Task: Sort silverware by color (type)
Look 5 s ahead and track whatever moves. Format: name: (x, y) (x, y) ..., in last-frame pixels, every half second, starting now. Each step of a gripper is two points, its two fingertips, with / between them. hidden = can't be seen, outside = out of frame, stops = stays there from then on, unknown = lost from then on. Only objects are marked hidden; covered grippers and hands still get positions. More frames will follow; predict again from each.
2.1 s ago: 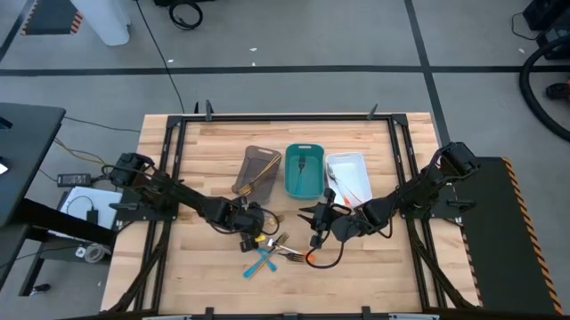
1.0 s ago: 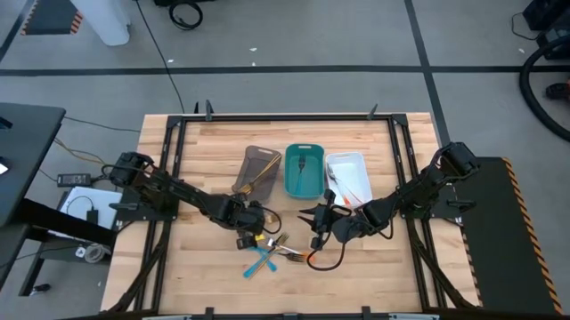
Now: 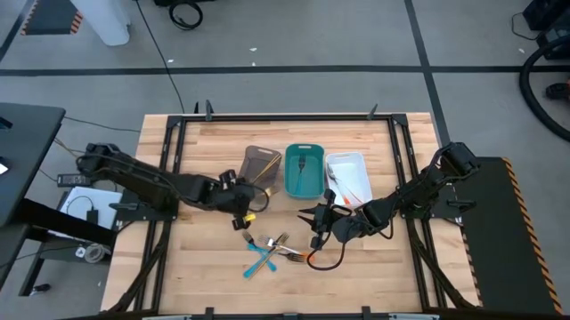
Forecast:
gold utensil: (250, 199) (258, 180) (265, 170) (266, 170) (263, 172) (259, 174) (254, 176) stops
robot's left gripper: (250, 198)/(251, 200) (260, 178)/(261, 180) (267, 169)/(267, 170) (267, 168)/(268, 169) (268, 169)/(269, 171) (265, 172)/(266, 174) (259, 174)/(260, 175) (255, 174)/(256, 176) stops

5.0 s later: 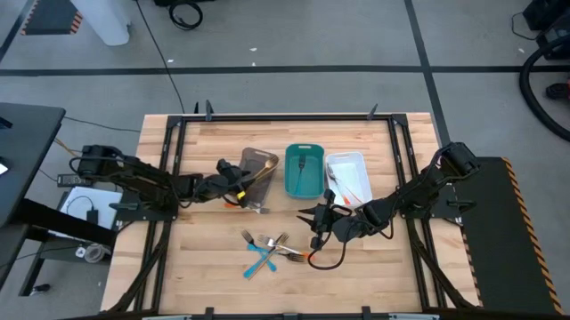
robot's left gripper: (251, 173)/(256, 180) (252, 171)/(256, 178) (257, 175)/(261, 184) (256, 179)/(260, 189) (254, 182)/(257, 192) (255, 198)/(257, 209) (248, 213)/(249, 224) (246, 217)/(246, 227) (254, 216)/(254, 226) (247, 218)/(247, 228) (251, 215)/(251, 225)
robot's right gripper: (297, 216)/(299, 211) (297, 216)/(299, 211) (297, 216)/(299, 211) (297, 217)/(299, 212) (297, 217)/(299, 212) (298, 219)/(300, 214) (296, 223)/(297, 218) (296, 229)/(296, 224) (286, 243)/(286, 238) (274, 252)/(275, 246) (275, 247)/(276, 242)

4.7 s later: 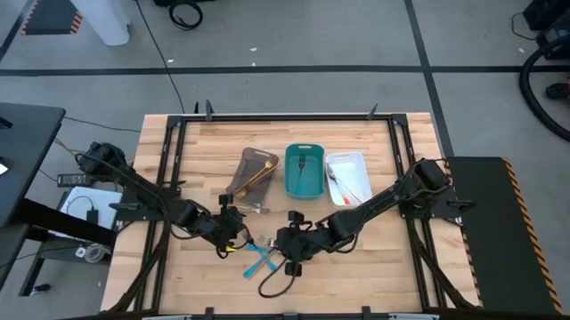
silver fork with orange handle: (287, 248) (287, 248) (287, 248) (287, 248) (287, 248) (287, 248) (286, 248) (286, 248) (286, 247) (289, 241) (292, 229)
robot's left gripper: (246, 217)/(246, 227) (251, 214)/(252, 224) (250, 217)/(250, 227) (250, 211)/(251, 221) (251, 207)/(252, 216) (246, 206)/(248, 215) stops
robot's right gripper: (274, 248)/(275, 243) (277, 248)/(277, 243) (280, 246)/(280, 241) (280, 246)/(281, 241) (281, 250)/(283, 241) (280, 253)/(282, 244) (286, 253)/(288, 244) (288, 250)/(291, 242) (291, 245)/(291, 244) (293, 240)/(293, 239) (296, 229)/(296, 228)

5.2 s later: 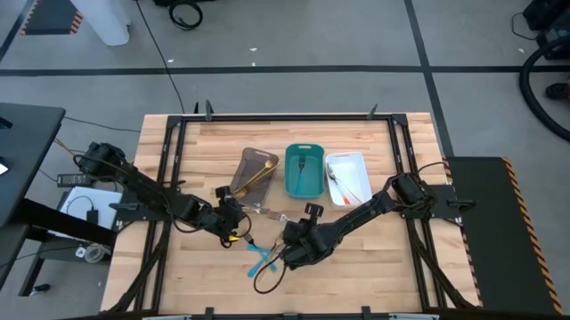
silver fork with orange handle: (295, 224) (305, 212) (318, 199) (327, 190) (342, 184) (344, 182) (346, 180) stops
robot's right gripper: (300, 224)/(300, 224) (310, 213)/(310, 212) (324, 200)/(324, 199) (328, 190)/(329, 190) (344, 179)/(345, 179) (350, 176)/(350, 176) (351, 177)/(351, 177) (352, 177)/(352, 177) (349, 179)/(350, 179) stops

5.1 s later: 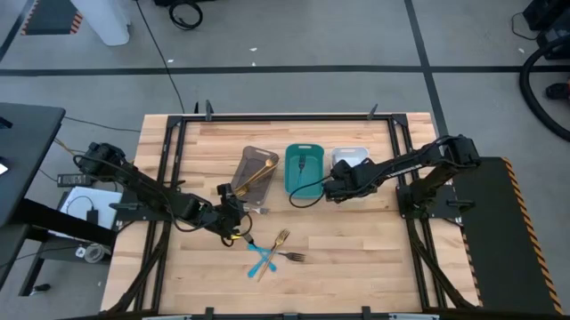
robot's left gripper: (246, 203)/(248, 212) (249, 212)/(250, 221) (246, 219)/(245, 228) (243, 214)/(244, 224) (241, 218)/(241, 227) (235, 218)/(236, 228) (237, 219)/(238, 228) (245, 224)/(245, 233) (251, 214)/(253, 224) (245, 209)/(246, 218) (243, 207)/(244, 216)
robot's right gripper: (346, 178)/(351, 174) (340, 171)/(345, 166) (317, 183)/(321, 177) (302, 201)/(305, 195) (292, 220)/(293, 213) (278, 248)/(276, 241) (272, 259)/(270, 253) (275, 249)/(273, 242) (283, 229)/(283, 222) (287, 225)/(287, 218) (293, 222)/(294, 215)

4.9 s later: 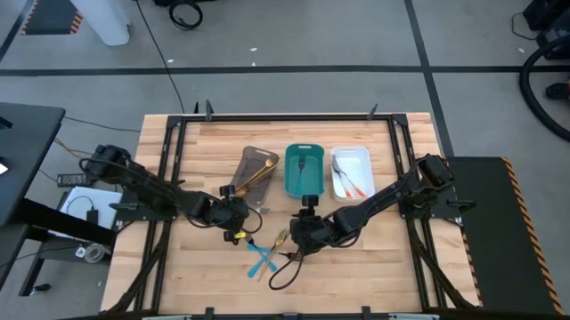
robot's left gripper: (243, 207)/(244, 216) (246, 221)/(245, 230) (254, 230)/(252, 240) (260, 244)/(256, 252) (260, 247)/(256, 255) (259, 248)/(257, 252) (254, 245)/(253, 248) (250, 236)/(249, 239) (253, 245)/(251, 251) (255, 249)/(258, 256) (255, 245)/(259, 251)
robot's right gripper: (293, 222)/(293, 215) (297, 221)/(297, 214) (298, 219)/(298, 213) (307, 215)/(308, 208) (306, 218)/(307, 211) (305, 218)/(306, 211) (304, 218)/(306, 211) (304, 219)/(305, 212) (304, 219)/(305, 212) (299, 208)/(301, 202) (298, 199)/(302, 193)

